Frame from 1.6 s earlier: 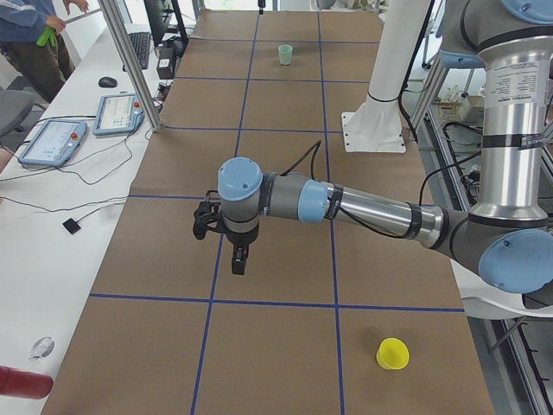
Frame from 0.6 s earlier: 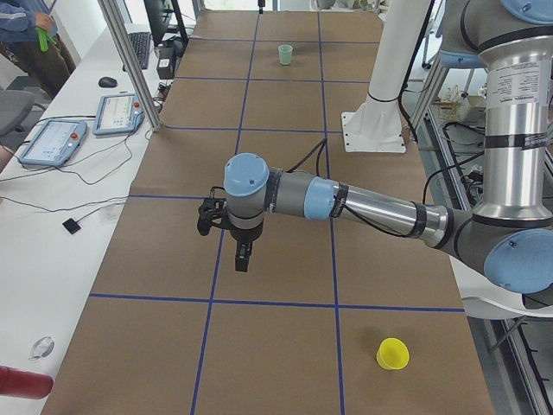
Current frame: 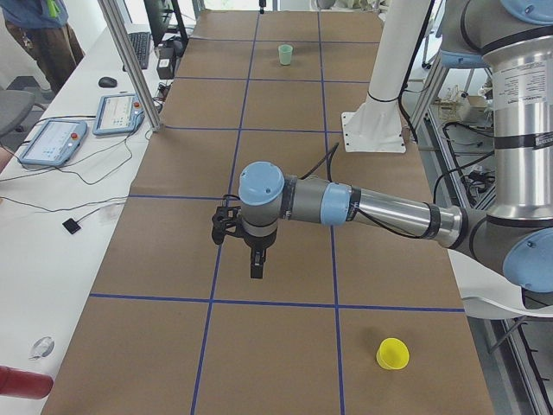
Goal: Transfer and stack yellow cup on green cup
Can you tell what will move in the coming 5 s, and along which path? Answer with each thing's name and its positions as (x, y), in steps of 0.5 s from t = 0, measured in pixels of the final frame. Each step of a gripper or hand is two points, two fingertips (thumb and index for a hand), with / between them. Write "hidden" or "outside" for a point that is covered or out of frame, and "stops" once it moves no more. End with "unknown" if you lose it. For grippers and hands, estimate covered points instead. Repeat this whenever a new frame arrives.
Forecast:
robot's left gripper: (257, 273)/(261, 242) (264, 268)/(267, 238) (265, 272)/(268, 241) (257, 275)/(252, 249) (242, 278)/(230, 258) (255, 287)/(234, 275) (302, 298)/(276, 299) (339, 315)/(313, 323) (375, 324)/(352, 337) (392, 334)/(370, 350) (400, 341)/(378, 357)

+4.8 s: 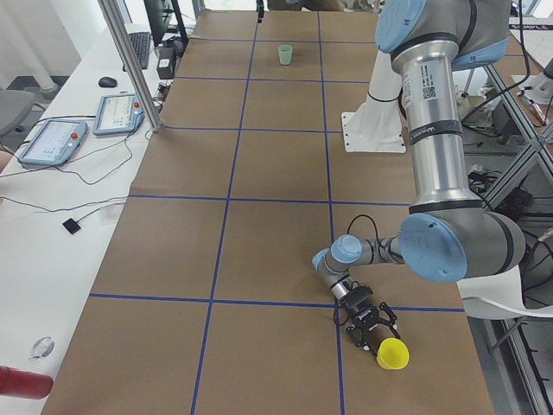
yellow cup: (392, 354) (393, 354) (394, 354) (392, 356) (386, 358) (381, 361) (353, 346) (276, 293) (229, 233) (202, 170) (215, 130)
robot's left gripper: (399, 340)/(377, 356) (400, 342)/(378, 358) (404, 349)/(382, 366) (406, 356)/(387, 371) (412, 365)/(395, 379) (414, 371)/(393, 383) (376, 364)/(352, 369) (286, 312)/(265, 308) (222, 235)/(213, 224) (202, 182)/(203, 169) (210, 144)/(218, 136)

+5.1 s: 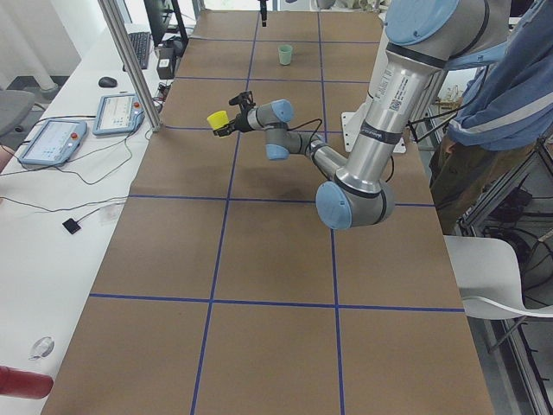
yellow cup: (219, 121) (233, 108) (248, 96) (255, 91) (258, 89) (263, 87) (271, 86) (274, 83) (276, 81) stops
hand on the left: outside outside outside outside outside (499, 216)/(474, 207) (486, 224)/(465, 214) (479, 226)/(461, 217) stops
hand on the right: outside outside outside outside outside (479, 196)/(469, 203) (485, 212)/(479, 218) (486, 216)/(483, 221) stops
robot's left gripper: (215, 133)/(225, 127) (233, 110)/(245, 104) (244, 105)/(256, 100) (253, 100)/(266, 97) (253, 96)/(267, 94) (256, 93)/(270, 91) (267, 92)/(280, 90) (272, 89)/(285, 87) stops
robot's right gripper: (266, 31)/(265, 23) (261, 31)/(262, 25) (255, 30)/(258, 25) (253, 36)/(256, 33) (259, 44)/(260, 42) (263, 55)/(262, 53) (265, 66)/(263, 64) (267, 71)/(264, 69) (272, 74)/(269, 72) (277, 77)/(275, 75) (278, 79)/(276, 77)

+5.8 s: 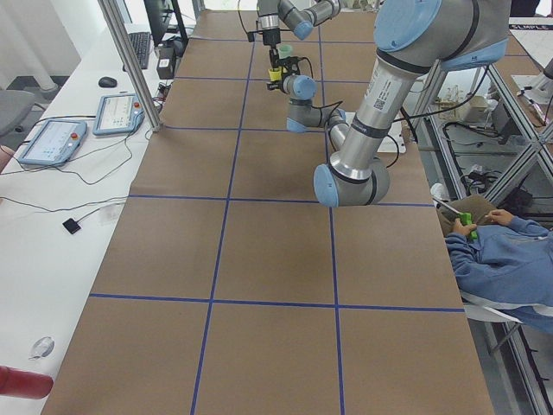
yellow cup: (276, 78) (274, 75) (269, 63) (261, 45) (258, 32) (268, 30) (279, 34) (288, 37) (287, 38) stops
hand on the left: (475, 227)/(458, 219) (475, 227)/(458, 219) (476, 224)/(458, 217) (477, 219)/(459, 213) (479, 209)/(461, 204) (482, 188)/(470, 182) (477, 204)/(465, 199) (472, 222)/(459, 218) stops
hand on the right: (486, 216)/(485, 220) (486, 216)/(484, 220) (483, 215)/(482, 220) (479, 212)/(479, 218) (478, 209)/(479, 217) (486, 206)/(484, 215) (487, 207)/(479, 211) (486, 207)/(474, 207) stops
robot's left gripper: (272, 84)/(286, 81) (272, 83)/(285, 80) (267, 78)/(280, 76) (265, 78)/(280, 75) (259, 80)/(275, 76) (251, 84)/(267, 79) (239, 94)/(256, 88) stops
robot's right gripper: (278, 80)/(277, 80) (277, 78)/(277, 78) (275, 72)/(275, 72) (266, 53)/(266, 53) (256, 35)/(257, 35) (269, 35)/(269, 35) (287, 38)/(287, 38) (292, 41)/(292, 41) (292, 43)/(292, 43) (289, 42)/(289, 41) (286, 42)/(286, 42)

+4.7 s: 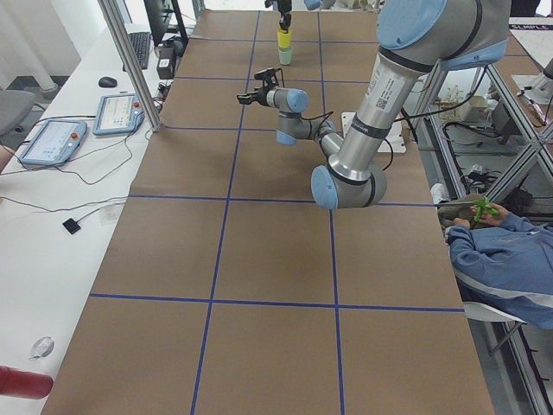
yellow cup: (284, 38) (283, 39) (283, 39) (284, 41) (285, 51) stops
hand on the right: (486, 206)/(472, 207) (486, 206)/(472, 208) (486, 206)/(472, 208) (486, 207)/(473, 208) (486, 207)/(472, 208) (484, 210)/(471, 210) (483, 213)/(471, 211) (481, 215)/(471, 211) (478, 214)/(471, 209) (475, 213)/(470, 208) (473, 213)/(470, 207)
robot's left gripper: (239, 97)/(255, 90) (239, 97)/(255, 91) (239, 97)/(255, 91) (239, 97)/(255, 91) (239, 96)/(255, 90) (238, 100)/(253, 94) (216, 124)/(229, 114) (181, 164)/(196, 152) (170, 200)/(186, 185) (171, 215)/(184, 194) (186, 242)/(199, 219)
robot's right gripper: (287, 41)/(288, 41) (286, 42)/(286, 42) (287, 43)/(287, 42) (288, 44)/(288, 44) (287, 45)/(289, 42) (285, 44)/(289, 39) (282, 44)/(287, 38) (279, 42)/(283, 37) (271, 41)/(277, 36) (265, 38)/(270, 32) (262, 32)/(267, 27)

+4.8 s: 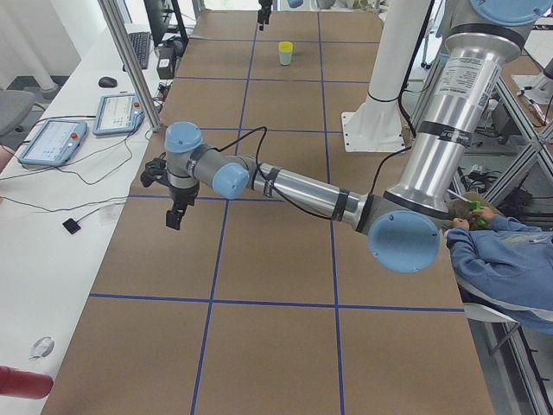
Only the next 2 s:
robot's left gripper: (177, 227)/(191, 205) (209, 273)/(217, 246) (225, 275)/(227, 245) (225, 280)/(228, 251) (222, 294)/(232, 265)
robot's right gripper: (263, 35)/(268, 30) (261, 28)/(265, 22) (264, 25)/(265, 19) stops

